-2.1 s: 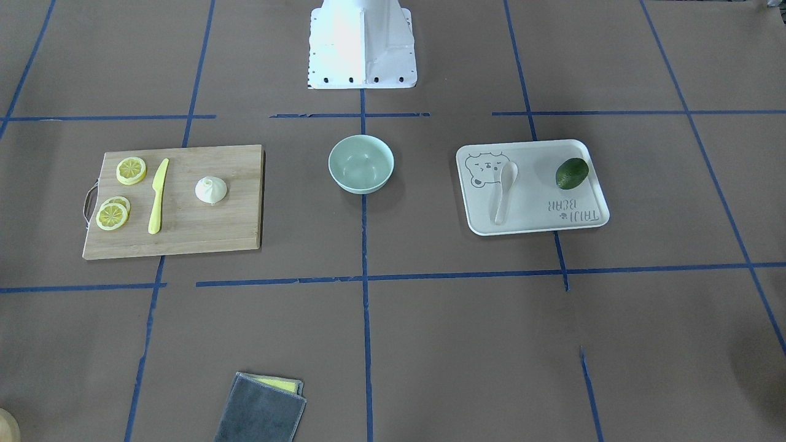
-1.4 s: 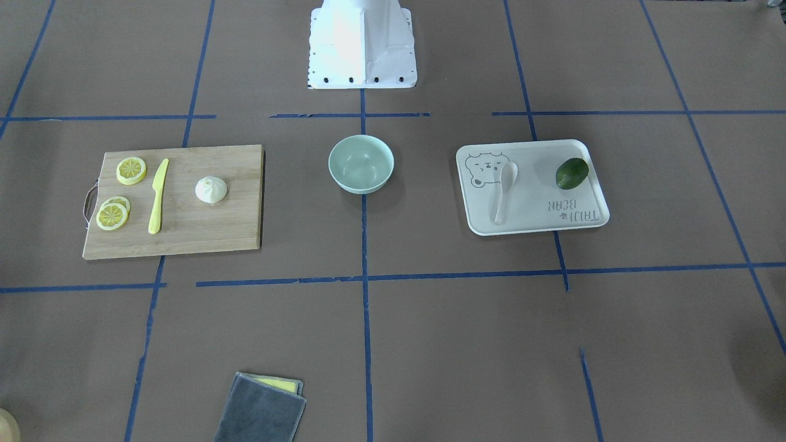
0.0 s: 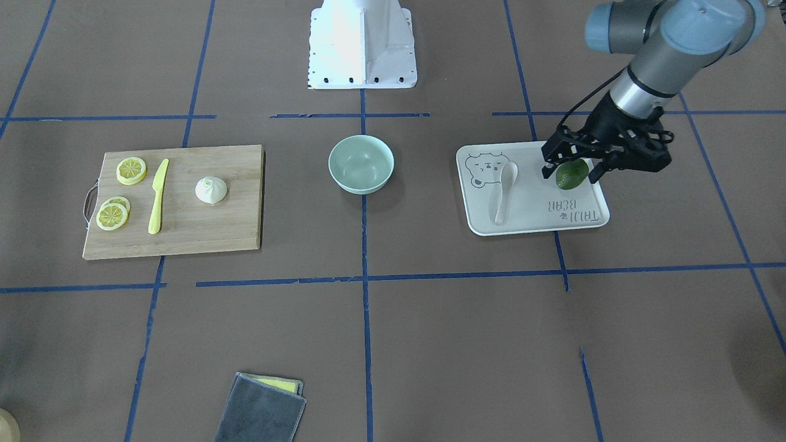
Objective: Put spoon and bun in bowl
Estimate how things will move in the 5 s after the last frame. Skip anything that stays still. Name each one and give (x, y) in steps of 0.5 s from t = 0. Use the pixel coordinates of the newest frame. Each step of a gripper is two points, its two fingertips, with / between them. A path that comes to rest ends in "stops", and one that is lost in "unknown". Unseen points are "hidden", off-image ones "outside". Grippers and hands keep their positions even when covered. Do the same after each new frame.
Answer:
white spoon: (505, 190) (505, 190) (505, 190) (505, 190) (504, 191) (504, 191) (495, 189) (479, 183) (454, 178) (414, 173) (395, 169)
robot's left gripper: (581, 180)/(540, 176) (531, 190)/(492, 191) (517, 193)/(480, 194) (513, 194)/(480, 196) (510, 196)/(483, 197) (502, 197)/(490, 198) (499, 194)/(493, 195) (492, 187)/(485, 187) (453, 189)/(447, 190) (420, 190)/(414, 191) (391, 177)/(385, 178)
robot's right gripper: outside outside outside (12, 197)/outside (32, 198)/outside (41, 197)/outside (61, 198)/(12, 201) (112, 203)/(64, 204) (184, 204)/(139, 205) (214, 199)/(171, 200) (226, 194)/(183, 195)

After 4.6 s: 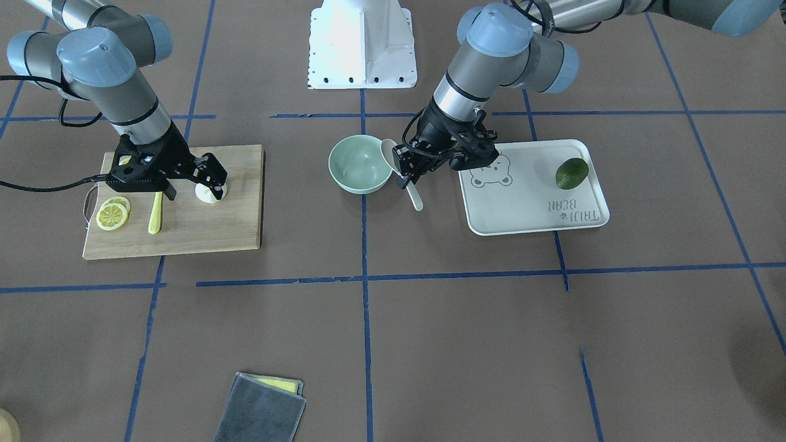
white spoon: (402, 172) (392, 168) (382, 165) (373, 165) (367, 175) (365, 179) (365, 179) (365, 179) (365, 179) (368, 178) (372, 176)
white bun: (211, 189) (211, 190) (210, 190) (211, 189) (214, 186) (254, 176) (316, 163) (333, 153) (349, 144) (350, 153) (351, 162)
robot's left gripper: (407, 186)/(401, 187) (388, 175)/(382, 176) (386, 177)/(380, 178) (376, 175)/(370, 176) (379, 174)/(362, 177) (414, 163)/(378, 166) (487, 179)/(444, 179) (576, 200)/(528, 198) (658, 209)/(605, 205) (764, 210)/(704, 202) outside
robot's right gripper: (219, 198)/(175, 199) (227, 193)/(184, 194) (224, 190)/(192, 191) (213, 190)/(207, 190) (215, 184)/(211, 185) (238, 178)/(234, 178) (319, 161)/(316, 162) (360, 143)/(355, 144) (378, 137)/(343, 145) (379, 137)/(338, 147) (345, 145)/(301, 153)

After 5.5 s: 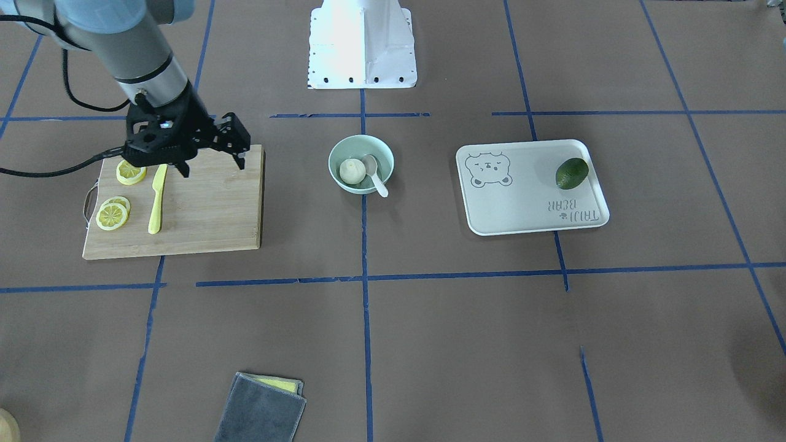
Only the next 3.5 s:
robot's right gripper: (244, 166)/(193, 174) (78, 189)/(19, 202) outside outside outside outside outside outside

